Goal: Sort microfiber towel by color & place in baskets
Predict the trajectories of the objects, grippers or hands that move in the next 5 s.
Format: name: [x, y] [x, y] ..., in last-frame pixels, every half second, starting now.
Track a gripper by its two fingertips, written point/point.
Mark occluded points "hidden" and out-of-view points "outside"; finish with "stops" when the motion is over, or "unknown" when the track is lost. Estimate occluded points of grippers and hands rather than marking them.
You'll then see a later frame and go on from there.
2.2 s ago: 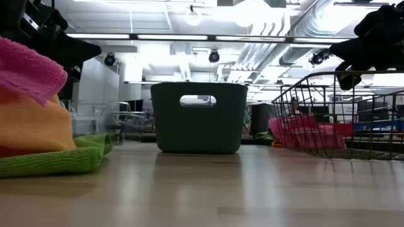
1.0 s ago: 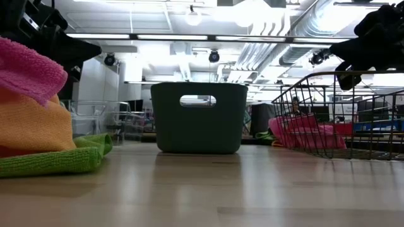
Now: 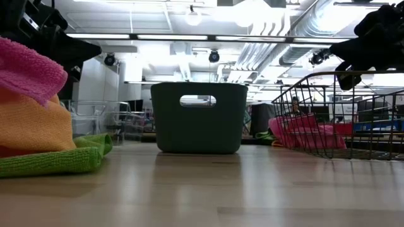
bright pink towel: [27, 69] [27, 69] [27, 69] [27, 69] [27, 69] [27, 69] [27, 69] [27, 70] [28, 73] [33, 69] [48, 28]
light orange towel: [32, 122] [32, 122] [32, 122] [32, 122] [32, 122] [32, 122] [32, 122] [32, 122] [32, 123] [31, 121] [29, 110]
robot's left gripper: [101, 52]/[101, 52] [101, 52]/[101, 52] [101, 52]/[101, 52] [102, 30]/[102, 30] outside outside [62, 38]/[54, 7] [21, 40]/outside [35, 72]/[18, 56] [22, 61]/[19, 59] outside

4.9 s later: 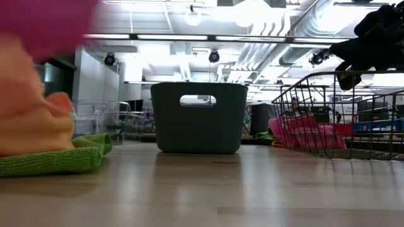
bright pink towel: [44, 24] [65, 46] [85, 69] [106, 91] [104, 101] [111, 115] [113, 125] [111, 131] stops
robot's left gripper: outside outside [134, 16]/[134, 16] [106, 38]/[106, 38] [116, 63]/[116, 63] [112, 92]/[112, 92] [109, 102]/[113, 102] [119, 63]/[127, 59] [146, 35]/[151, 21] outside [151, 12]/outside
robot's right gripper: [332, 49]/[332, 49] [332, 49]/[332, 49] [332, 49]/[332, 49] [332, 49]/[332, 49] [332, 49]/[332, 49] [332, 49]/[332, 49] [332, 49]/[332, 49] [332, 50]/[332, 50] [320, 28]/[320, 28] [310, 3]/[310, 3] [278, 71]/[278, 71]

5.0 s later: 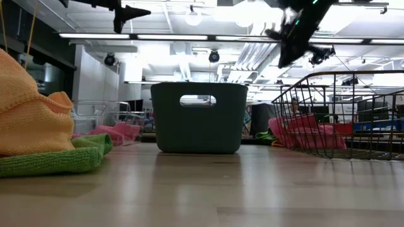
coral pink towel: [304, 133] [304, 133] [304, 133] [281, 111] [240, 69] [211, 36] [209, 29] [208, 26] [197, 25] [158, 44] [119, 82]
robot's left gripper: [151, 12]/outside [147, 14]/[147, 1] [147, 14]/[147, 0] [153, 12]/outside outside outside outside outside outside [155, 32]/[155, 32] [132, 65]/[132, 65]
robot's right gripper: [278, 71]/[278, 71] [261, 107]/[272, 109] [269, 123]/[279, 123] [268, 107]/[268, 107] [235, 9]/[235, 9] outside outside outside outside outside outside

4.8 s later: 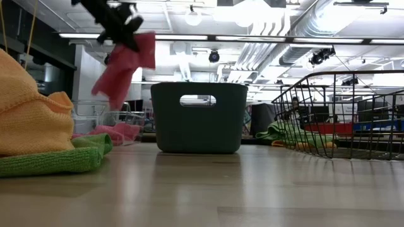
coral pink towel: [123, 69] [112, 101] [101, 119] stops
light orange towel: [30, 112] [30, 112] [30, 112] [30, 112] [30, 112] [30, 112] [30, 113] [31, 115] [31, 117] [84, 92] [149, 60]
robot's left gripper: [138, 52]/[138, 52] [111, 86]/[111, 86] [101, 118]/[101, 118] [102, 112]/[106, 112] [123, 75]/[129, 70] [133, 43]/[131, 30] [110, 29]/[97, 9] [33, 58]/outside [24, 74]/outside [37, 89]/[24, 86] outside

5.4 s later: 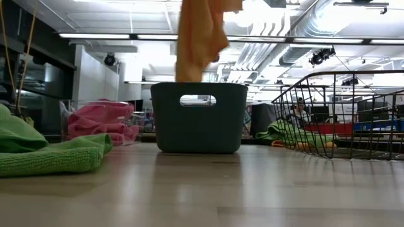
light orange towel: [201, 34] [206, 79] [199, 108] hidden hidden hidden hidden hidden hidden hidden hidden
green towel: [292, 134] [292, 134] [292, 134] [292, 134] [292, 134] [292, 134] [292, 134] [283, 106] [280, 45] [346, 54] [355, 89]
robot's left gripper: outside [199, 42]/[199, 42] [199, 74]/[200, 74] [188, 61]/[193, 56] [165, 23]/[169, 10] [159, 21]/[164, 7] [160, 14]/[166, 2] outside outside outside outside
robot's right gripper: outside outside outside outside [270, 35]/[287, 37] [270, 101]/[285, 105] [273, 125]/[288, 127] [275, 107]/[275, 107] [272, 13]/[272, 13] [321, 28]/[322, 28] [338, 57]/[338, 57]

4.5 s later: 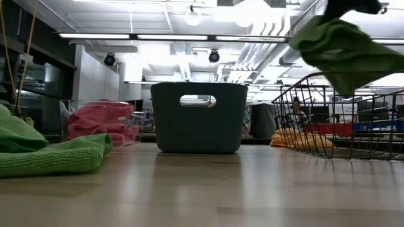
green towel: [346, 54] [355, 89] [357, 120] [353, 132] stops
orange towel: [300, 140] [300, 140] [300, 140] [300, 140] [300, 140] [285, 118] [259, 81] [226, 64] [183, 76] [189, 82] [196, 89]
robot's right gripper: [321, 28]/[322, 28] [338, 57]/[338, 57] [331, 78]/[337, 80] [295, 41]/[314, 51] [279, 105]/[296, 108] [288, 145]/[305, 145] [278, 98]/[278, 98] [240, 22]/[240, 22] [196, 46]/[196, 46] [216, 62]/[216, 62] [196, 70]/[199, 74]

